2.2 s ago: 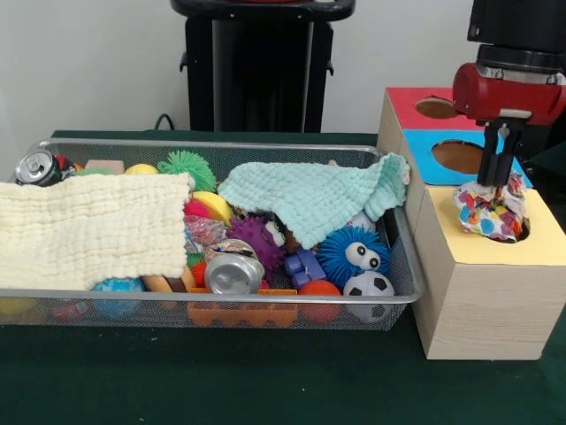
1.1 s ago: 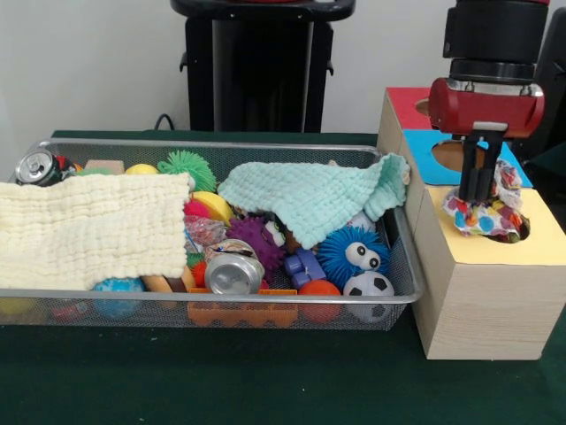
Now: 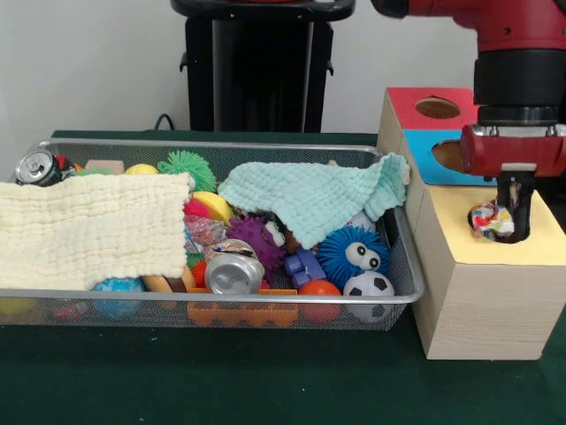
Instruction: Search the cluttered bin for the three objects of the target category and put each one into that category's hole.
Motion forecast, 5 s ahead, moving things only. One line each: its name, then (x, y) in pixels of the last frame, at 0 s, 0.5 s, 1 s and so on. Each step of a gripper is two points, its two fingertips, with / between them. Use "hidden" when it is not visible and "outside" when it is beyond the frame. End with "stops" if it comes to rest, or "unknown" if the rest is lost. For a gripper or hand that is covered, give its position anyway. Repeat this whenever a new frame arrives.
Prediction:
crumpled polka-dot paper: (500, 217) (502, 233) (501, 234) (499, 229) hidden hidden hidden hidden hidden hidden hidden
gripper: (507, 235)/(507, 235) (502, 265)/(502, 265) (507, 267)/(507, 267) (501, 250)/(501, 250) (515, 186)/(515, 186) (536, 110)/(536, 110) (542, 82)/(542, 82) (470, 65)/(470, 65) (312, 48)/(312, 48) (223, 69)/(221, 69) (275, 86)/(230, 86)

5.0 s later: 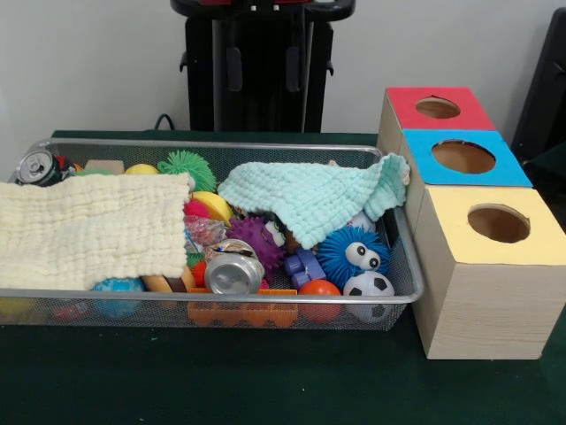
gripper: (275, 86)/(230, 86) (297, 90)/(251, 90) (292, 120)/(249, 121) (293, 158)/(254, 159) (306, 193)/(269, 196) (337, 207)/(302, 212) (369, 211)/(336, 217) (376, 223)/(343, 229) (373, 233)/(340, 239) (375, 241)/(342, 247) (393, 258)/(359, 265)

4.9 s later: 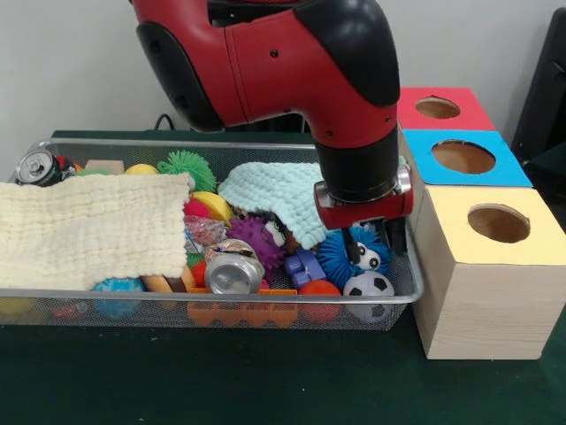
gripper: (387, 251)/(354, 257) (406, 276)/(371, 284) (404, 258)/(368, 266) (367, 204)/(333, 212) (365, 180)/(331, 188) (369, 165)/(337, 174) (383, 161)/(352, 170) (394, 163)/(363, 172) (391, 164)/(359, 173) (390, 165)/(358, 174) (391, 172)/(361, 181)

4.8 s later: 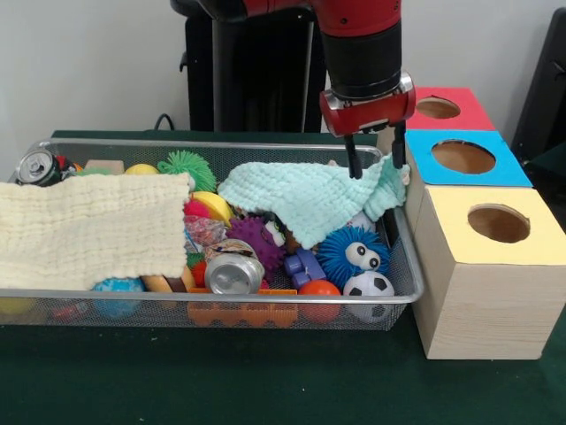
mint green cloth: (316, 195) (315, 194) (312, 191) (311, 190) (309, 191) (300, 194) (284, 189) (263, 181) (256, 182) (237, 187) (194, 191)
gripper: (392, 168)/(361, 176) (378, 185)/(350, 193) (367, 195)/(341, 202) (344, 200)/(344, 200) (340, 200)/(340, 200) (330, 199)/(330, 199) (289, 187)/(289, 187) (259, 161)/(259, 161) (252, 159)/(252, 159) (230, 162)/(230, 162) (173, 164)/(173, 164)

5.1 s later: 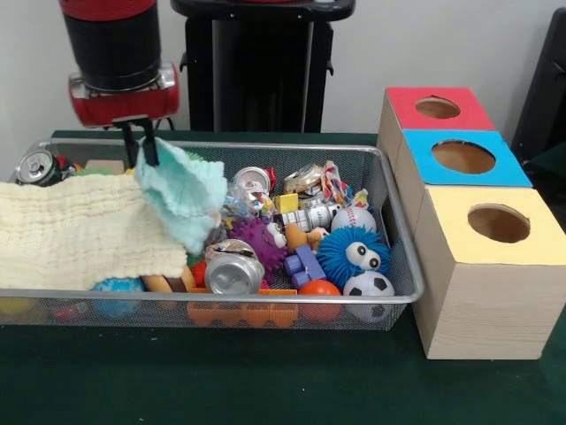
mint green cloth: (181, 192) (156, 197) (152, 197) (134, 218) (113, 230) (107, 246) (103, 265) stops
gripper: (154, 166)/(154, 166) (103, 178)/(103, 178) (94, 176)/(94, 176) (79, 191)/(79, 191) (48, 210)/(48, 210) (44, 216)/(44, 216) (50, 212)/(12, 223) (50, 210)/(6, 223) (59, 209)/(15, 222) (137, 178)/(98, 191) (233, 166)/(201, 180)

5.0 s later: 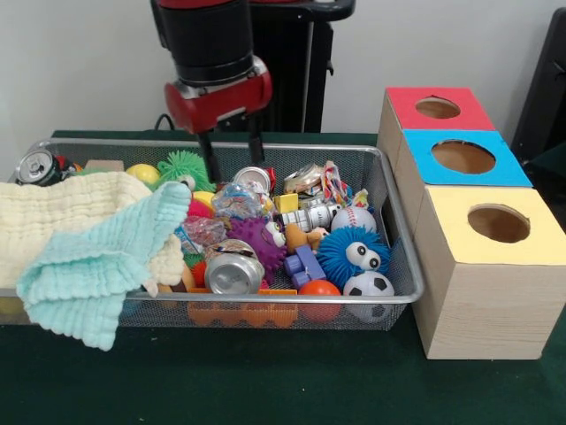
gripper: (239, 167)/(208, 180) (288, 172)/(260, 185) (324, 190)/(298, 203) (343, 210)/(319, 224) (346, 210)/(323, 224) (340, 198)/(315, 212) (338, 167)/(310, 179) (339, 140)/(311, 151) (345, 130)/(319, 141) (347, 142)/(322, 152) (344, 171)/(320, 180)

